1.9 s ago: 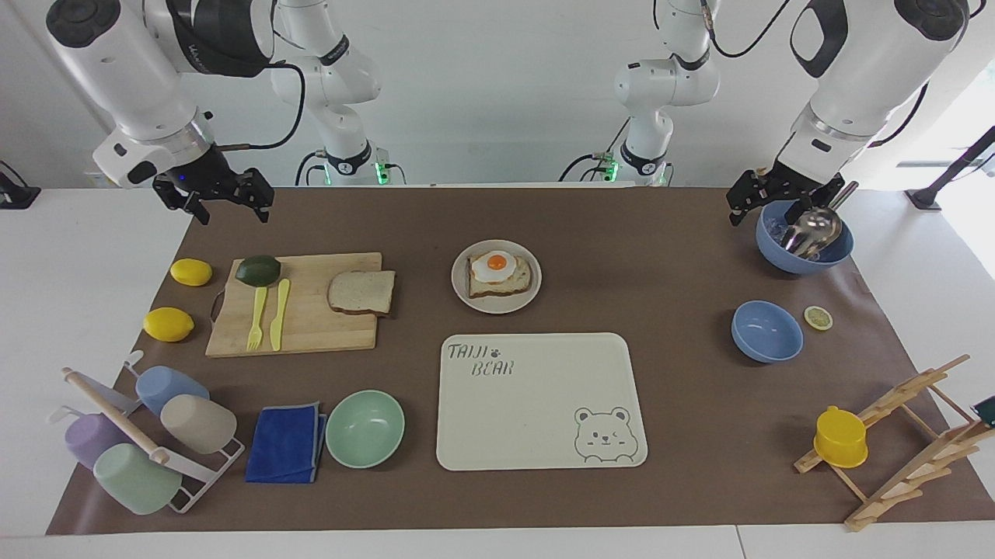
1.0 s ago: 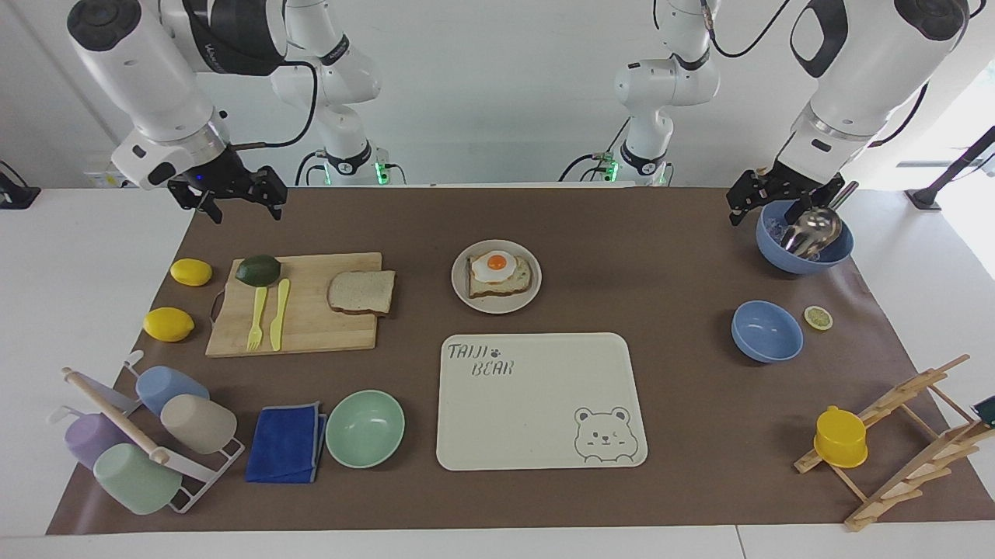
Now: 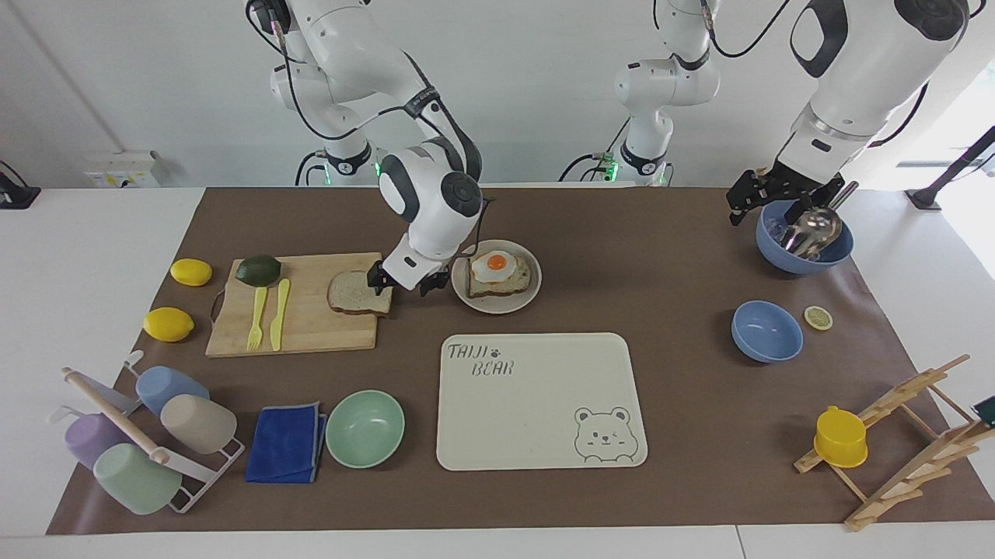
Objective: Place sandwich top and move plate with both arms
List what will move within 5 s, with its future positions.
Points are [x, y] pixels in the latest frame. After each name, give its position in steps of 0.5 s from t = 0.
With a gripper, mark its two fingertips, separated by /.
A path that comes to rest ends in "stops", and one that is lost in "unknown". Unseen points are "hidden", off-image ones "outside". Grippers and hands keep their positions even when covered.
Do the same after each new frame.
plain bread slice: [361, 292] [361, 292] [359, 292] [363, 292] [403, 285] [467, 275] [480, 268] [489, 268] [495, 275] stops
robot's left gripper: [738, 221]/[790, 218] [738, 221]/[790, 218] [738, 221]/[790, 218] [738, 221]/[790, 218] [738, 221]/[790, 218] [737, 221]/[790, 218] [738, 221]/[790, 218] [738, 221]/[790, 218] [738, 221]/[790, 218] [680, 226]/[729, 226] [592, 245]/[633, 246]
robot's right gripper: [379, 291]/[420, 292] [363, 293]/[402, 295] [362, 293]/[397, 295] [374, 295]/[384, 295] [410, 282]/[414, 282] [490, 264]/[493, 264] [501, 257]/[504, 257] [505, 256]/[517, 255] [486, 263]/[526, 260] [360, 253]/[414, 255] [263, 215]/[320, 216]

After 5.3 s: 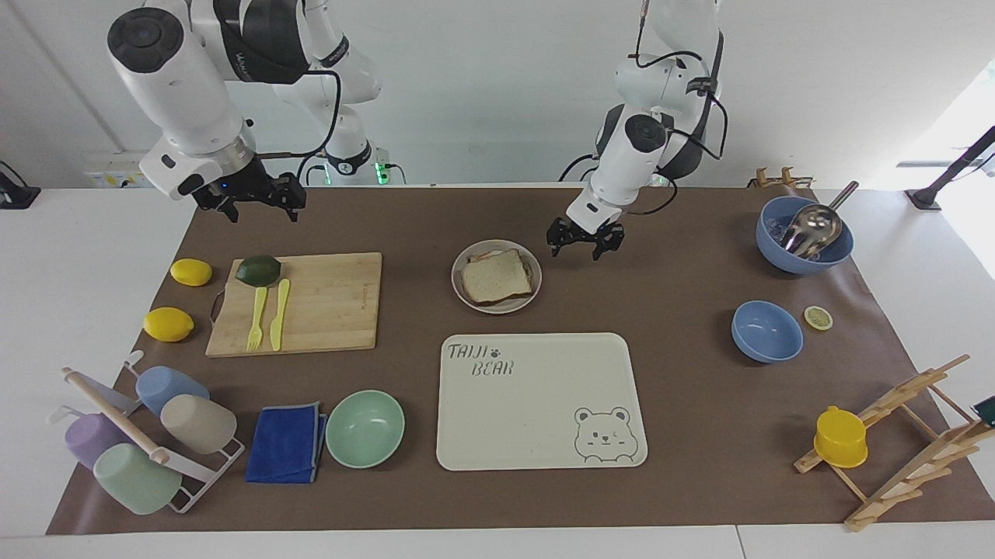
plain bread slice: [496, 276] [496, 276] [496, 276] [496, 276] [494, 276] [505, 281] [541, 326] [557, 375] [551, 395] stops
round white plate: [496, 276] [496, 276] [496, 276] [496, 276] [495, 275] [507, 277] [540, 320] [556, 369] [549, 389] stops
bread slice with fried egg: [497, 273] [497, 273] [497, 273] [497, 273] [497, 273] [508, 277] [542, 320] [557, 368] [551, 387] stops
robot's left gripper: [551, 258]/[589, 261] [532, 271]/[565, 273] [530, 271]/[558, 274] [535, 273]/[545, 274] [535, 274]/[536, 274] [557, 275]/[559, 275] [595, 309]/[596, 309] [607, 369]/[609, 369] [597, 382]/[598, 382] [592, 381]/[605, 381] [657, 349]/[698, 350]
robot's right gripper: [237, 217]/[292, 217] [235, 212]/[289, 213] [222, 214]/[279, 215] [221, 215]/[277, 216] [218, 217]/[274, 218] [221, 219]/[276, 220] [208, 218]/[263, 220] stops

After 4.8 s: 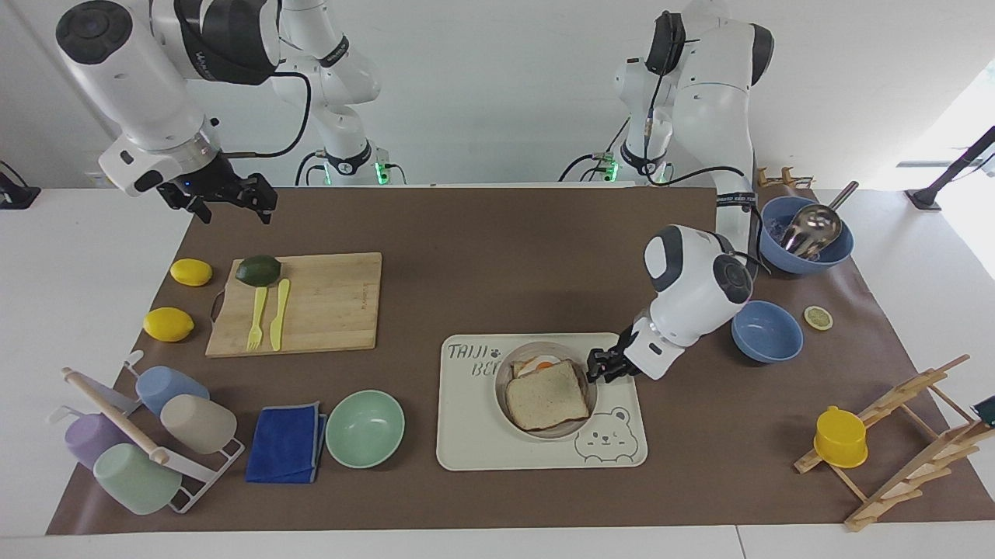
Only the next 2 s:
robot's left gripper: [617, 371]/[648, 372] [704, 311]/[747, 309] [747, 221]/[797, 219] [751, 207]/[803, 204] [744, 217]/[794, 213]

